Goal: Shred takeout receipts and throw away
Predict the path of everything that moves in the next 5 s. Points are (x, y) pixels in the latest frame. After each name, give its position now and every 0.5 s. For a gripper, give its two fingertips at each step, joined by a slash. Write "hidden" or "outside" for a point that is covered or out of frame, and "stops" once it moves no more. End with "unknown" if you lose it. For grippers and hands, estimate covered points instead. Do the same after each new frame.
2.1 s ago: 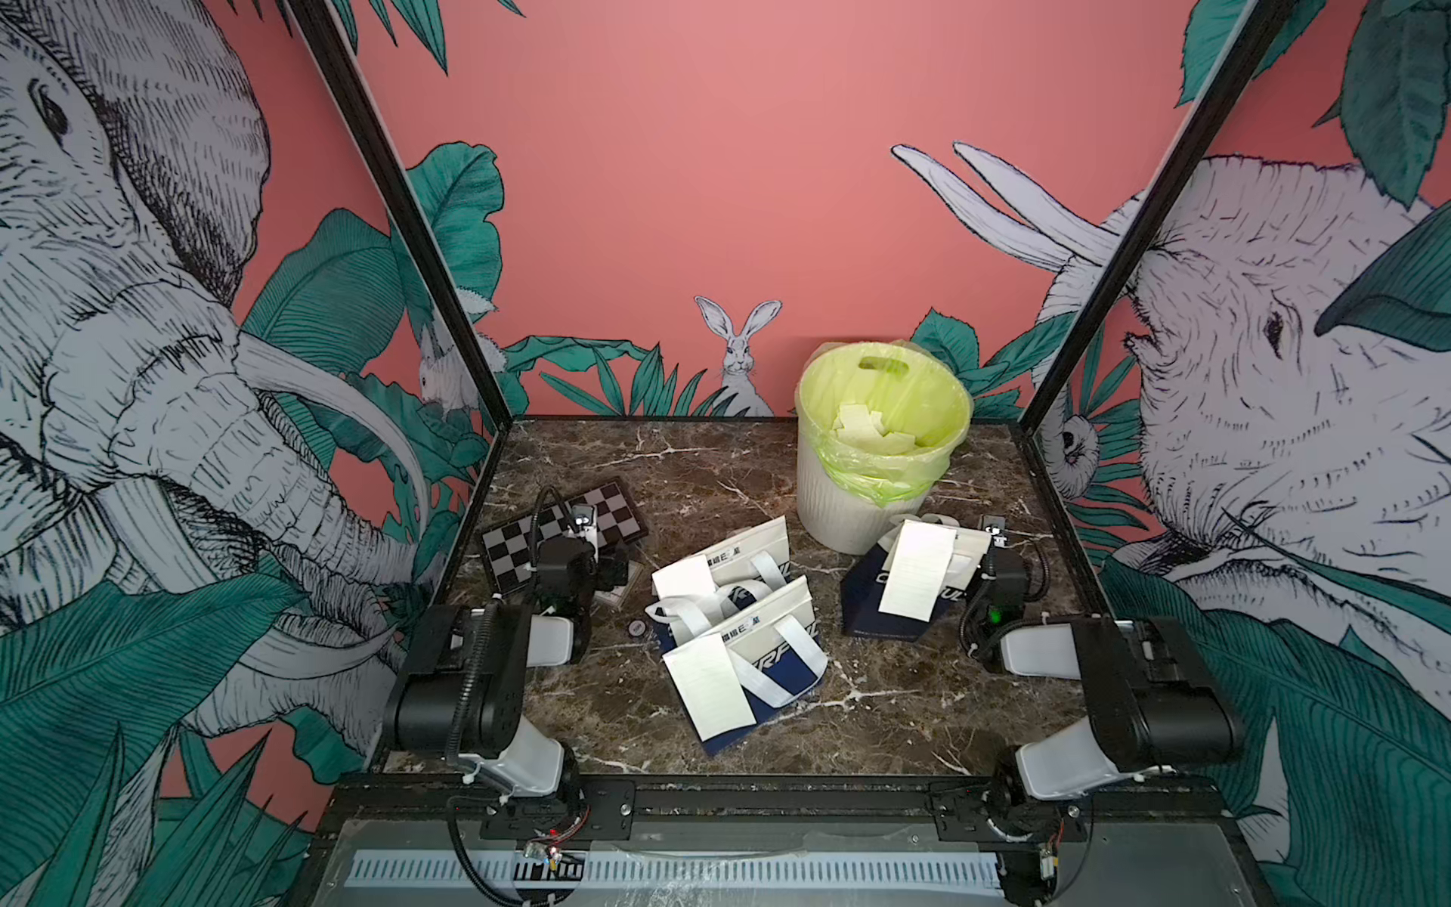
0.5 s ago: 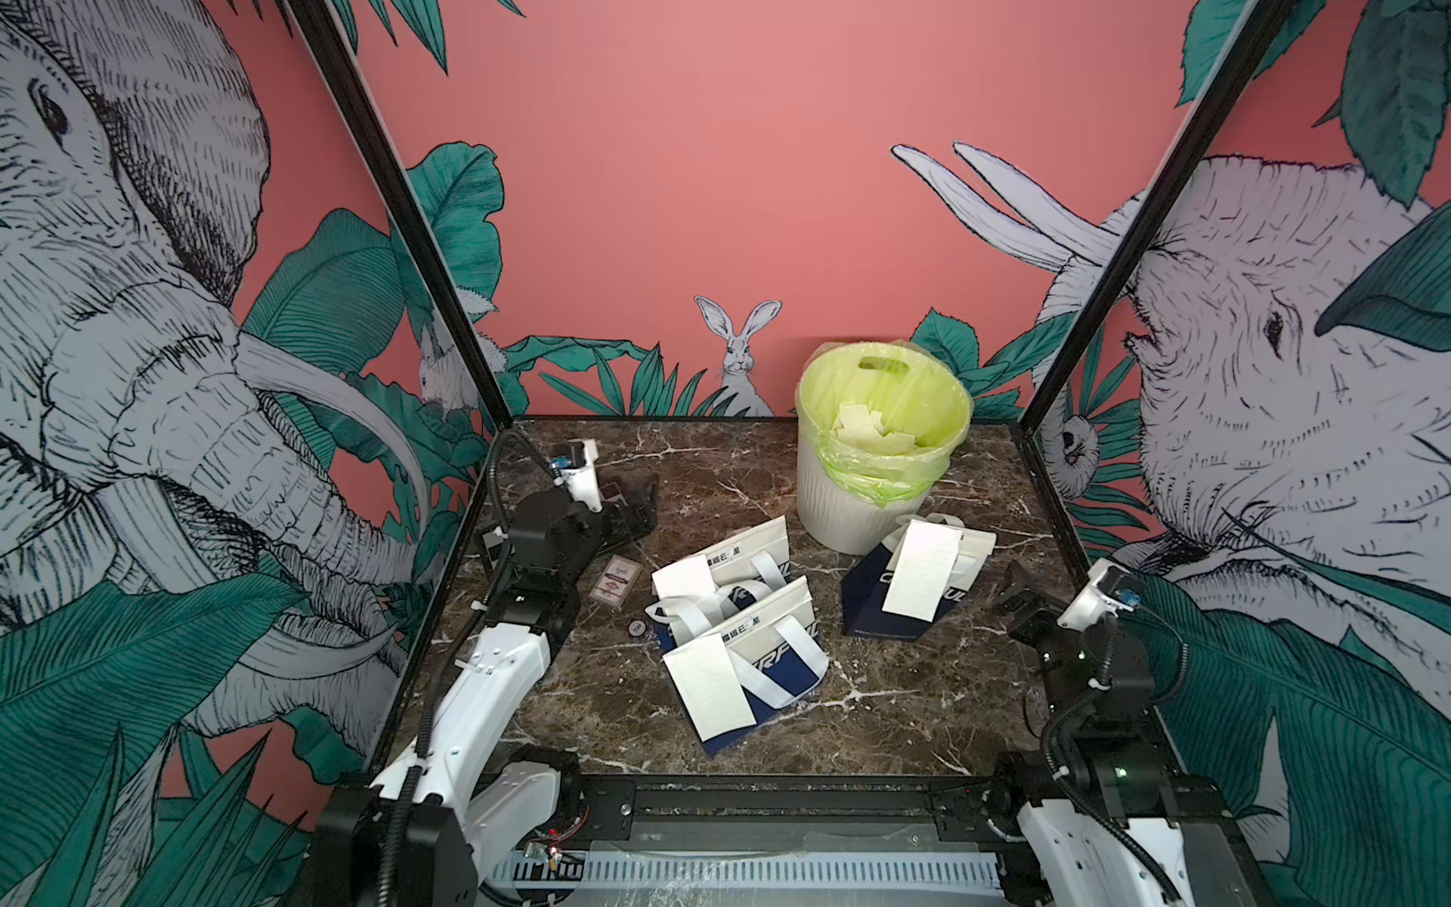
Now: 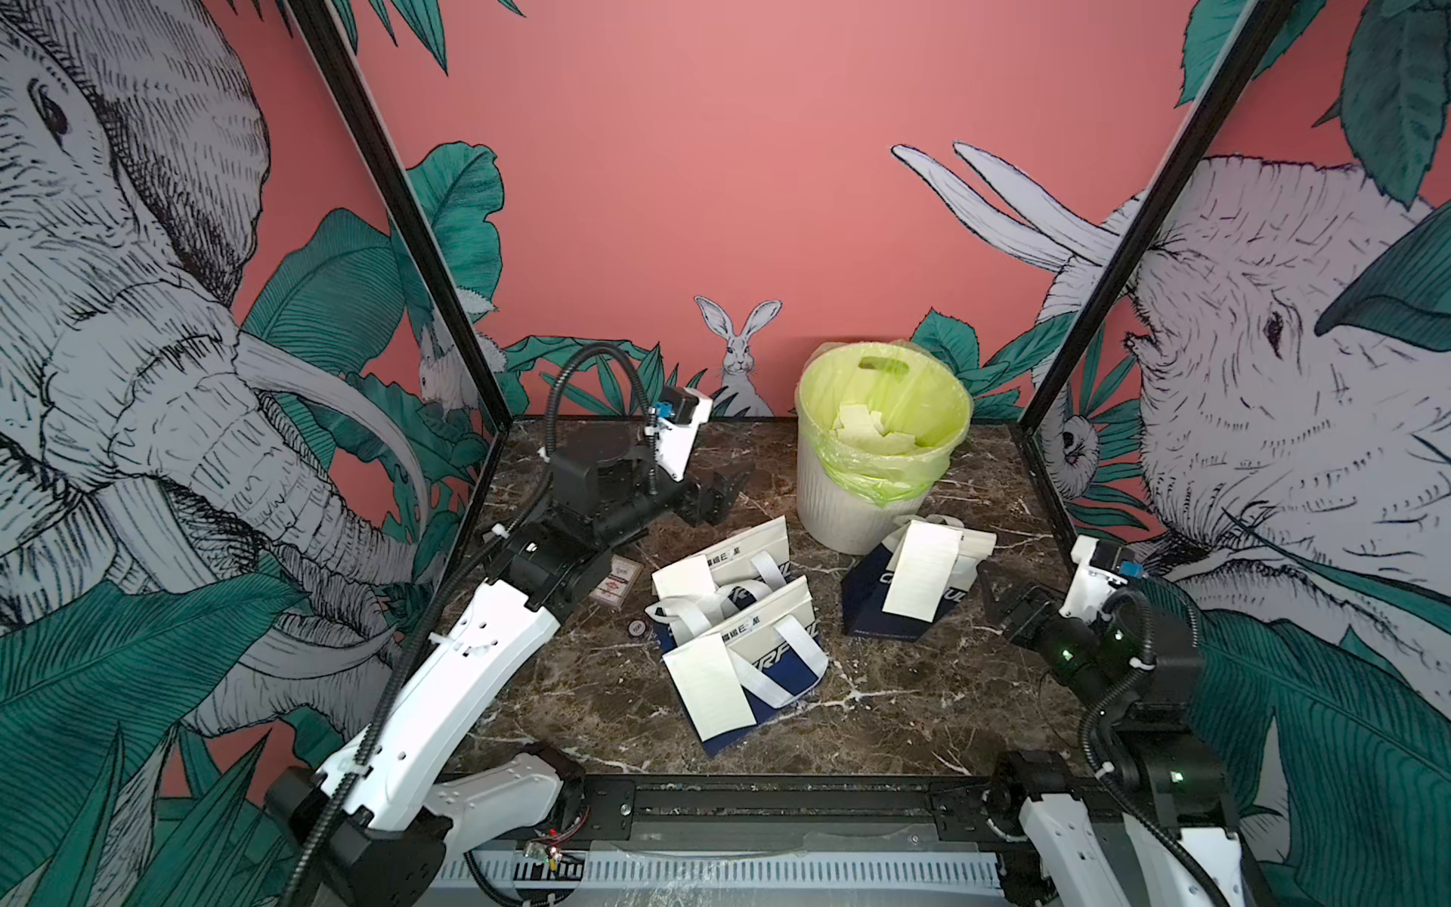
white paper receipt: (921, 569) (921, 569) (921, 569) (916, 574) (923, 576) (922, 572) (921, 551) (931, 529) (964, 510) (961, 471) (949, 455)
robot's left gripper: (707, 437)/(751, 464) (820, 453)/(849, 482) (894, 474)/(920, 505) (898, 482)/(926, 514) (875, 487)/(905, 520) (860, 499)/(890, 534) (870, 514)/(897, 556) (874, 512)/(902, 554) (827, 478)/(860, 520) (903, 472)/(923, 501) (921, 475)/(929, 488)
robot's right gripper: (982, 560)/(1010, 575) (938, 577)/(950, 593) (924, 582)/(929, 593) (924, 578)/(926, 581) (930, 563)/(932, 567) (934, 528)/(934, 528) (929, 510)/(929, 510) (930, 503)/(930, 503) (970, 484)/(970, 484) (982, 437)/(982, 437) (958, 430)/(958, 430)

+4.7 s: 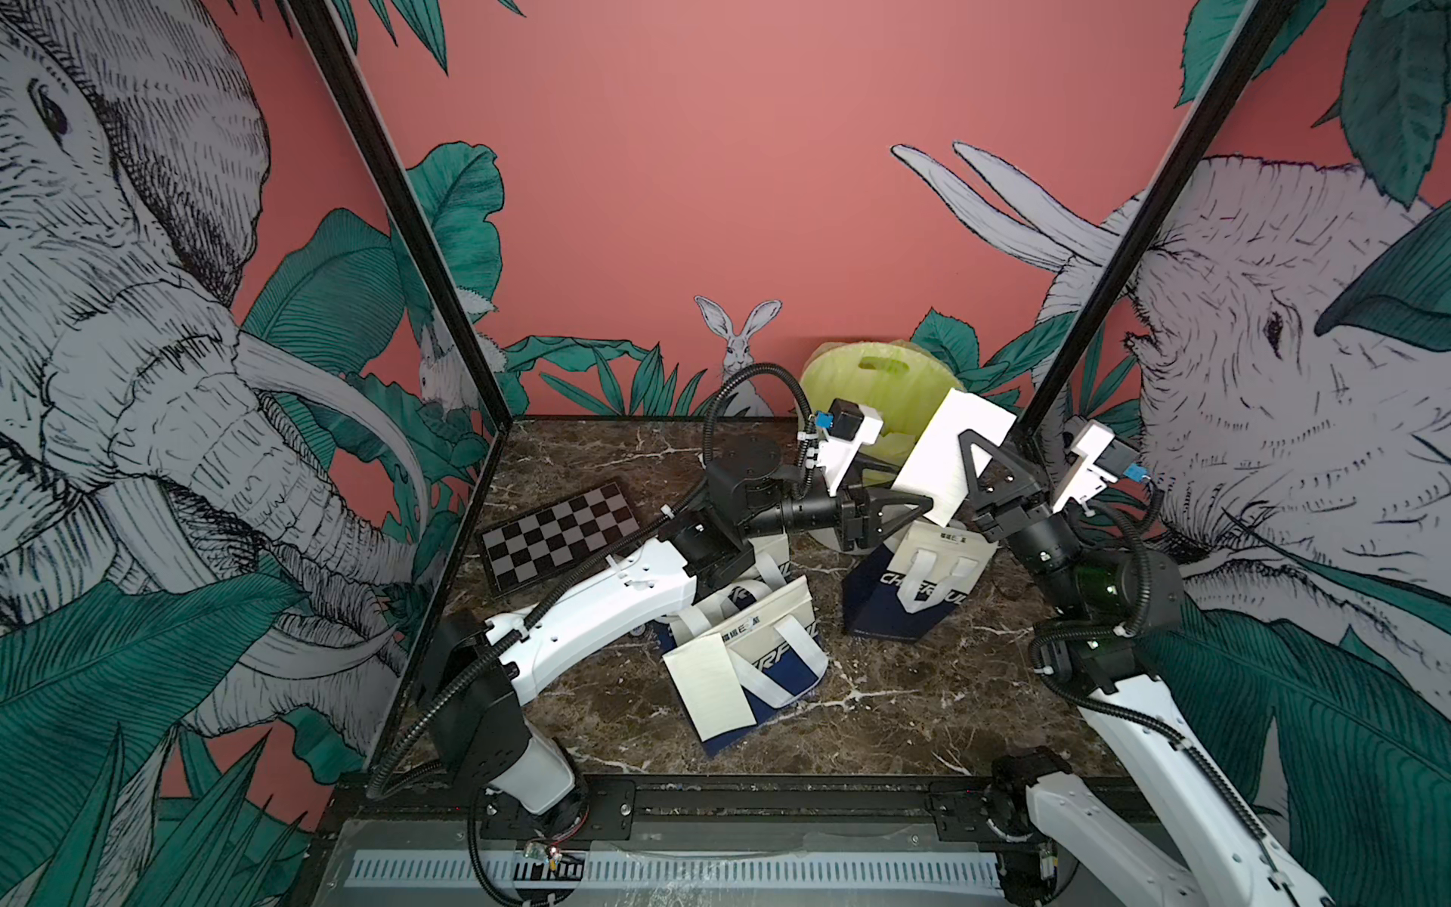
white paper receipt: (950, 456) (948, 454) (913, 455) (866, 496) (861, 513) (862, 517) (862, 517) (854, 522) (847, 529) stops
robot's left gripper: (915, 477)/(931, 503) (920, 471)/(925, 480) (897, 469)/(897, 469) (813, 506)/(813, 506) (807, 520)/(807, 520) (814, 518)/(814, 518) (814, 517)/(814, 517) (811, 496)/(820, 533) (830, 511)/(834, 533) (821, 503)/(826, 524) (830, 515)/(832, 525)
robot's right gripper: (964, 434)/(964, 434) (958, 430)/(958, 430) (941, 482)/(977, 449) (934, 533)/(975, 467) (870, 526)/(883, 468) (828, 535)/(833, 502) (838, 518)/(839, 511) (835, 520)/(835, 520) stops

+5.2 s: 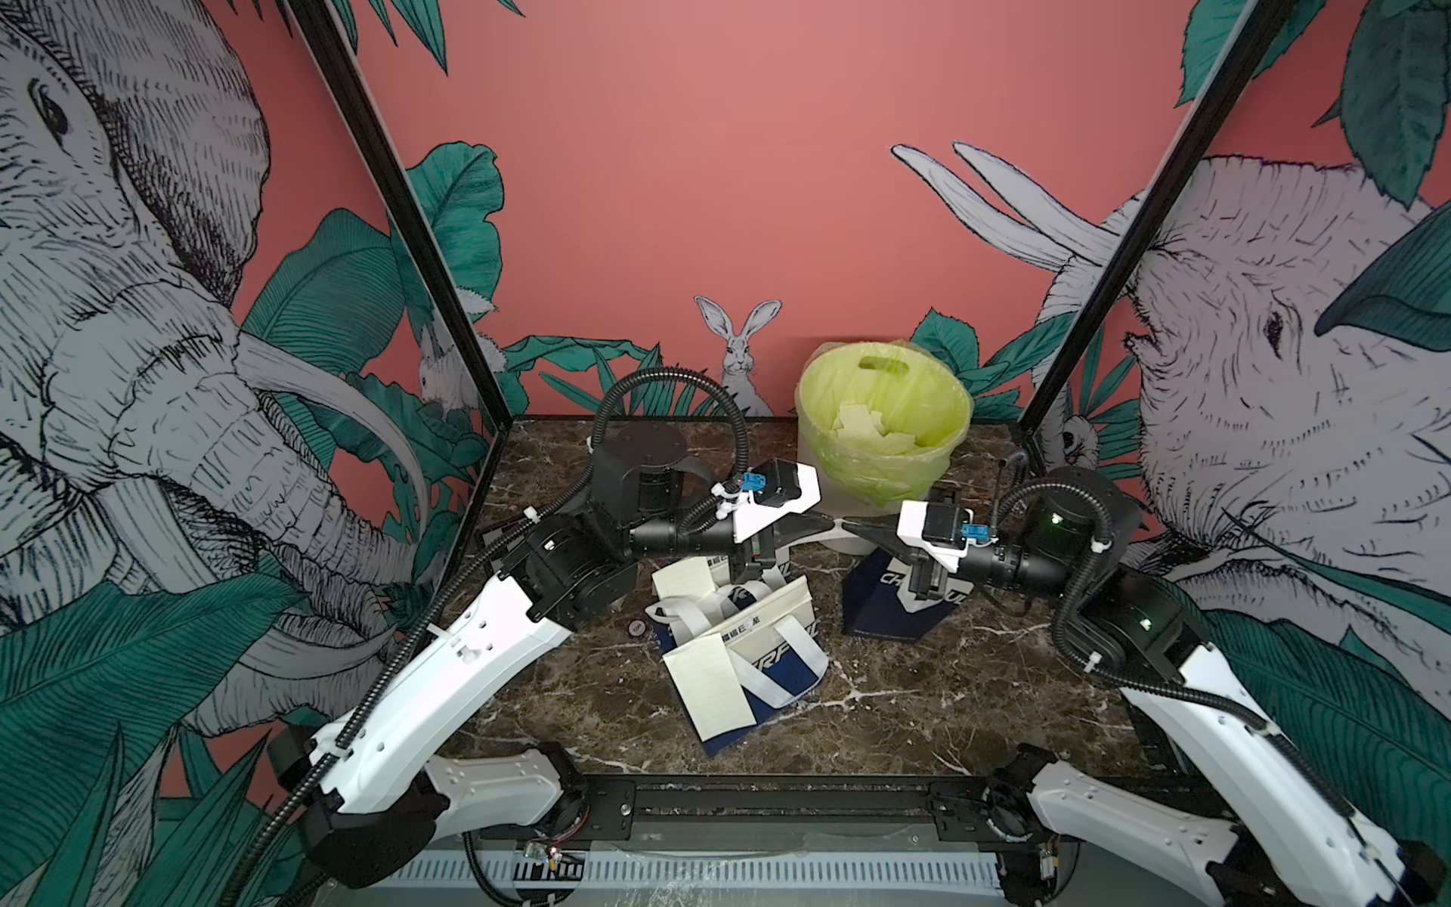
white paper receipt: (843, 528) (873, 528) (889, 551) (872, 503) (855, 456) (839, 408) (833, 409) (830, 411) (829, 413) (815, 421) (805, 434)
triangular white paper scrap: hidden (816, 524) (784, 463) (794, 450) (803, 438) (812, 426) (810, 428) (821, 477) (868, 686) (787, 794) (787, 794)
robot's left gripper: (833, 523)/(833, 524) (841, 500)/(841, 500) (802, 435)/(802, 435) (789, 405)/(789, 405) (791, 392)/(791, 392) (795, 392)/(795, 392) (793, 391)/(793, 391) (790, 393)/(790, 391) (789, 394)/(789, 390) (793, 398)/(794, 393) (802, 401)/(802, 401)
robot's right gripper: (843, 527)/(843, 527) (859, 537)/(859, 537) (870, 560)/(870, 560) (896, 442)/(896, 442) (892, 386)/(892, 386) (864, 385)/(864, 385) (859, 383)/(859, 383) (853, 386)/(853, 386) (852, 387)/(852, 387) (831, 396)/(831, 396) (816, 409)/(816, 409)

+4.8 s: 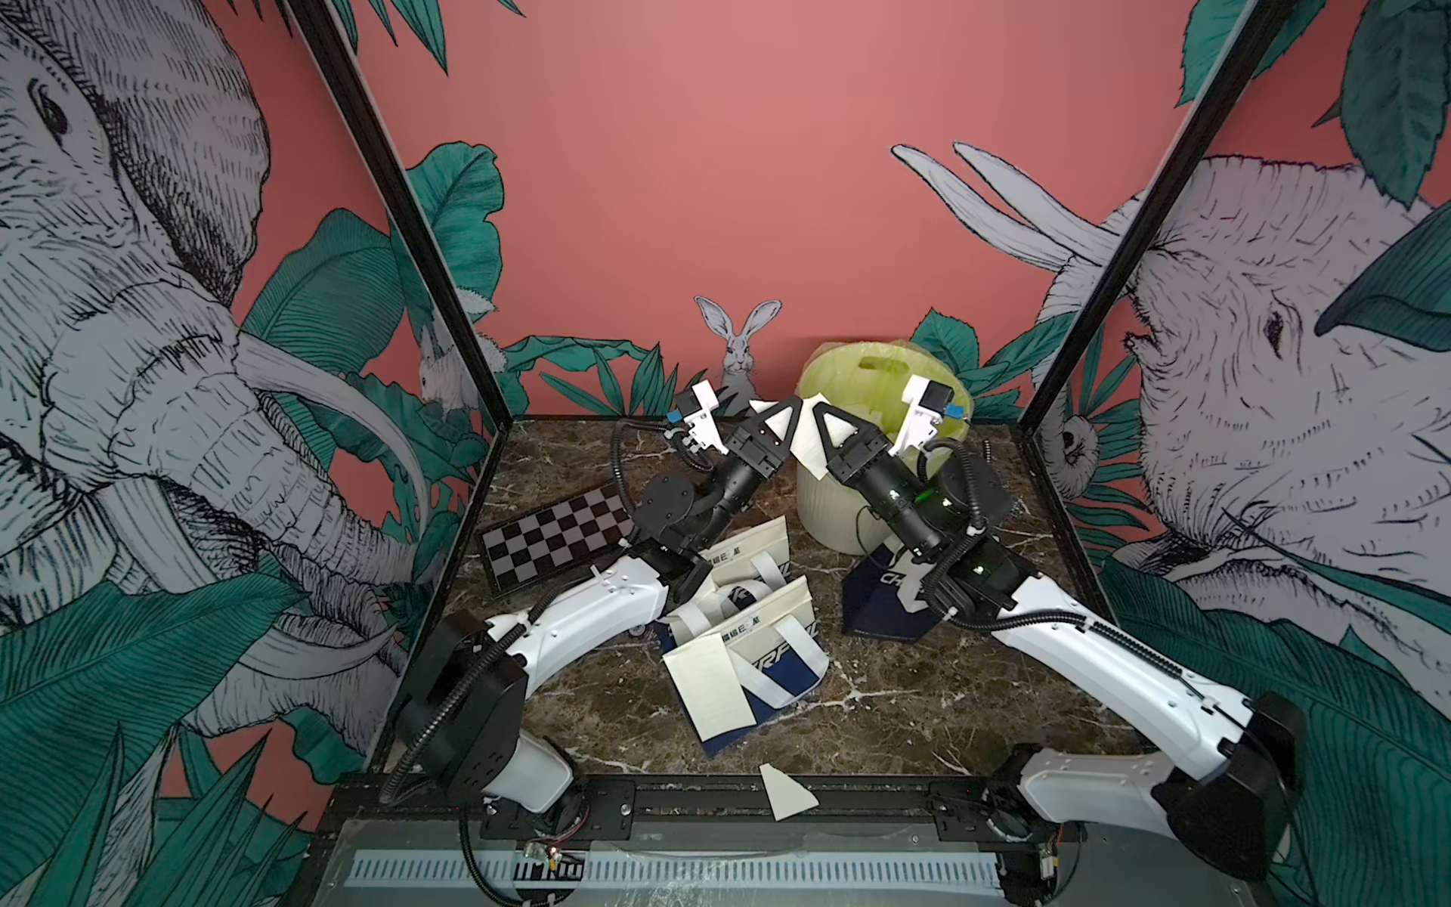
white paper receipt: (800, 431) (812, 438) (827, 441) (830, 456) (833, 465) (843, 464) (884, 429) (910, 404) (888, 420) (873, 427) (871, 429)
robot's left gripper: (797, 401)/(798, 400) (809, 405)/(809, 405) (841, 403)/(841, 404) (850, 446)/(850, 446) (859, 444)/(859, 444) (869, 419)/(869, 419) (862, 356)/(862, 356) (856, 358)/(856, 358) (854, 360)/(869, 370) (844, 349)/(859, 358) (810, 333)/(831, 342)
robot's right gripper: (816, 406)/(816, 406) (821, 424)/(834, 424) (858, 470)/(894, 438) (849, 478)/(866, 452) (849, 469)/(853, 462) (857, 462)/(857, 462) (872, 447)/(872, 447) (917, 376)/(917, 376) (894, 392)/(922, 389) (891, 408)/(924, 406) (905, 418)/(933, 415)

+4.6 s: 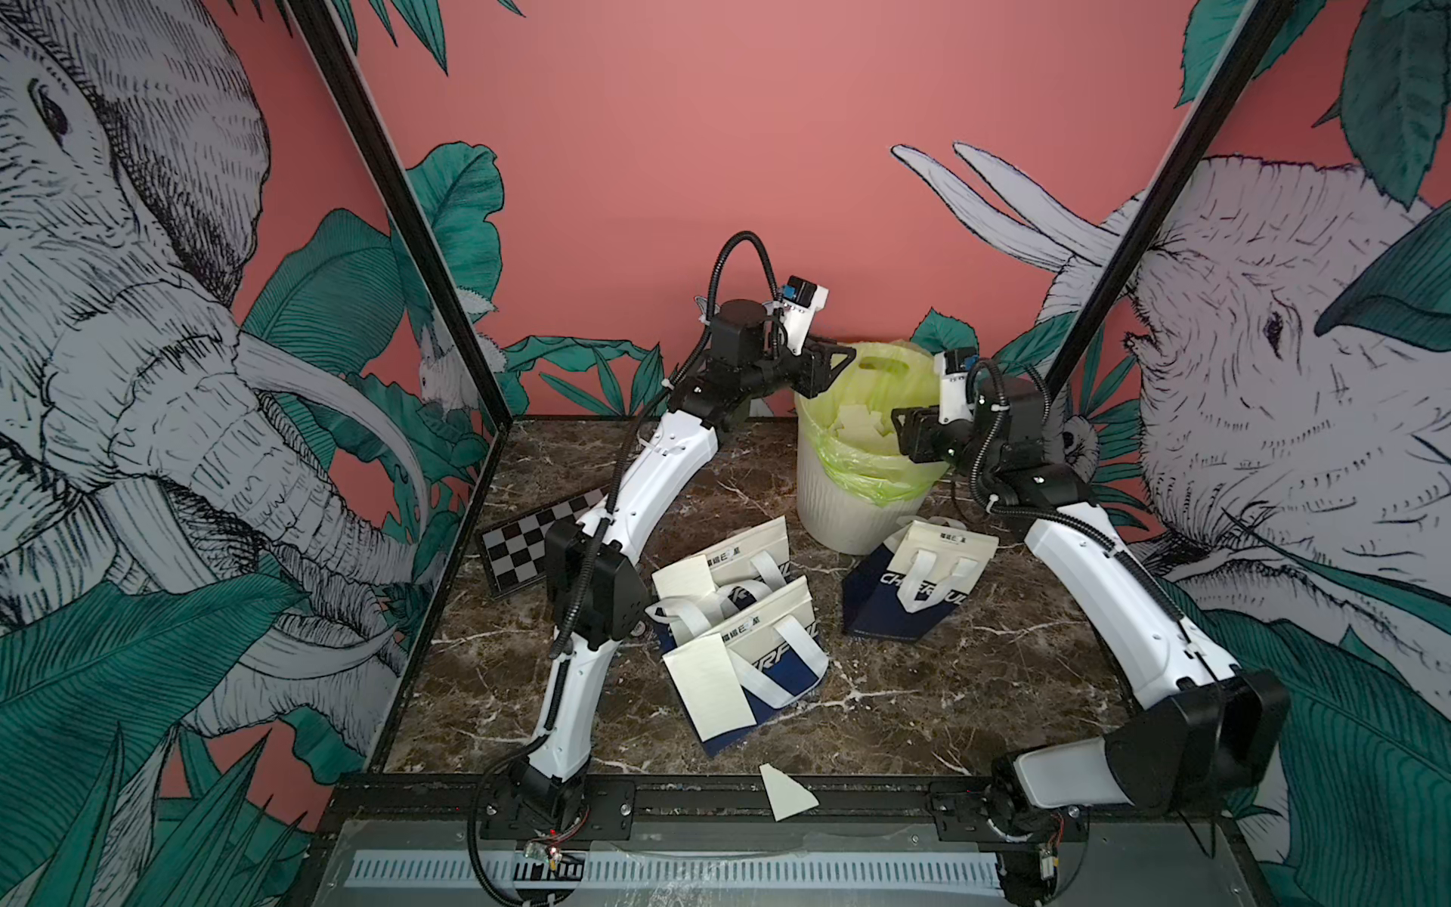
robot's left gripper: (839, 345)/(856, 354) (796, 341)/(818, 351) (720, 413)/(748, 422) (683, 464)/(714, 470) (677, 478)/(707, 483) (669, 485)/(700, 489) (665, 488)/(696, 492) (661, 490)/(692, 494) stops
robot's right gripper: (893, 410)/(923, 409) (893, 430)/(922, 421) (856, 612)/(875, 588) (830, 727)/(848, 692) (794, 786)/(811, 740) (778, 811)/(793, 756) (778, 816)/(792, 760) (773, 813)/(785, 767) (776, 807)/(784, 776) stops

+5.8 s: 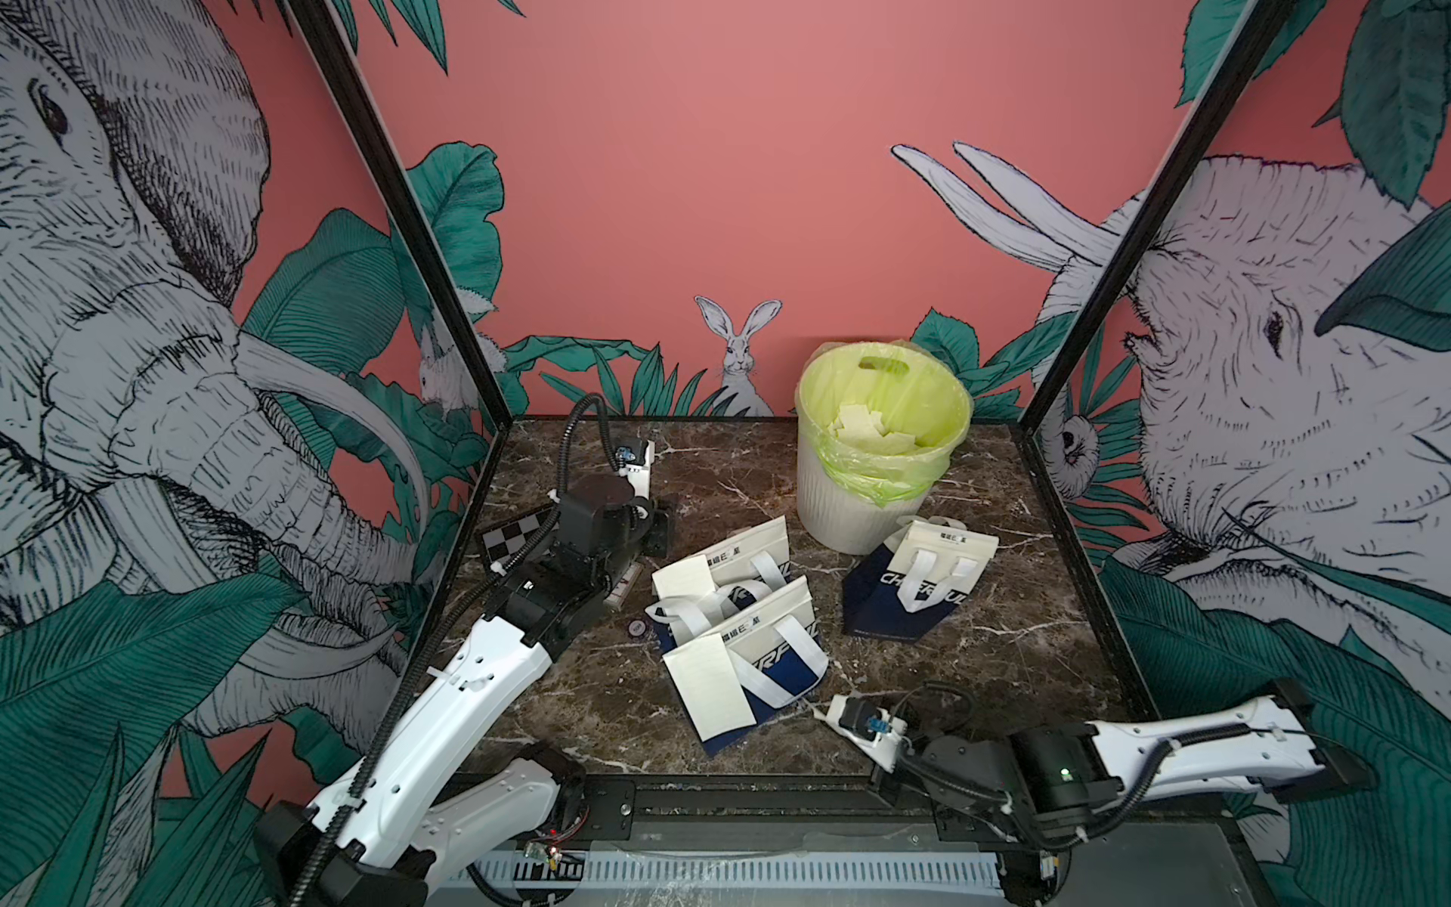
navy and white takeout bag with receipt: (746, 667) (746, 667) (746, 667) (746, 667) (746, 667) (746, 667) (746, 666) (750, 659) (773, 642) (791, 634) (800, 633)
robot's left gripper: (640, 491)/(673, 496) (645, 495)/(678, 502) (652, 508)/(685, 519) (680, 504)/(705, 517) (739, 523)/(760, 543) (782, 558)/(796, 578) (790, 582)/(803, 601) (795, 586)/(795, 587) (802, 554)/(803, 555) (816, 546)/(817, 546) (818, 540)/(819, 540)
robot's right gripper: (822, 721)/(822, 721) (867, 531)/(867, 531) (888, 395)/(888, 395) (877, 412)/(910, 410) (865, 449)/(899, 438) (892, 541)/(924, 533) (879, 564)/(908, 556) (874, 582)/(902, 578) (853, 608)/(879, 606) (829, 643)/(857, 640) (845, 626)/(874, 621)

